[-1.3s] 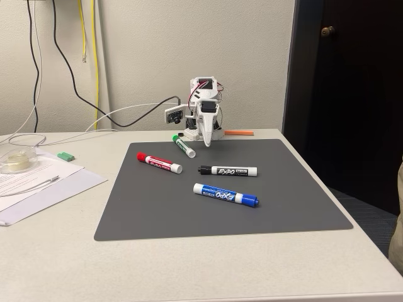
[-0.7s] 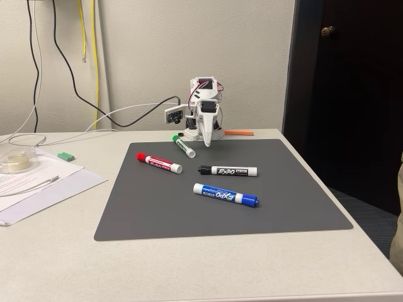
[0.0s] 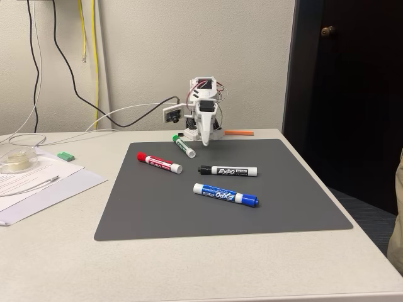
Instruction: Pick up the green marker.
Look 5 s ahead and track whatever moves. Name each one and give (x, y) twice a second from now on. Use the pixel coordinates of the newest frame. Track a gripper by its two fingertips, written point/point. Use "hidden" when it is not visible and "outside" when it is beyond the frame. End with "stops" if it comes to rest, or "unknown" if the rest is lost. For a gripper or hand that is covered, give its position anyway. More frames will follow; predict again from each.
green marker: (184, 147) (184, 147) (184, 147) (184, 147) (184, 147) (184, 147) (184, 147) (184, 147) (182, 147) (181, 147) (191, 141)
white robot gripper: (205, 145)/(206, 146) (181, 127)/(183, 127) (160, 113)/(163, 112) (162, 125)/(166, 124) (173, 138)/(180, 138) (174, 142)/(193, 143) (171, 146)/(192, 147) (173, 149)/(192, 150) (175, 151)/(189, 151) (176, 152)/(186, 152) (185, 146)/(195, 147)

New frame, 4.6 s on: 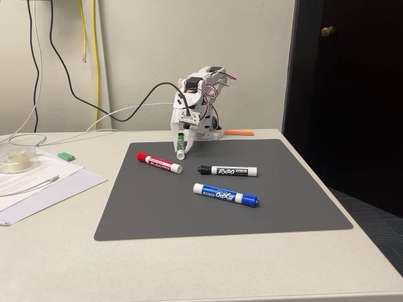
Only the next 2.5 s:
green marker: (181, 147) (193, 140) (211, 94) (212, 76) (213, 62) (213, 59)
white robot gripper: (176, 153)/(186, 153) (188, 144)/(197, 146) (203, 96)/(207, 92) (203, 81)/(203, 74) (203, 69)/(201, 61) (203, 65)/(201, 57)

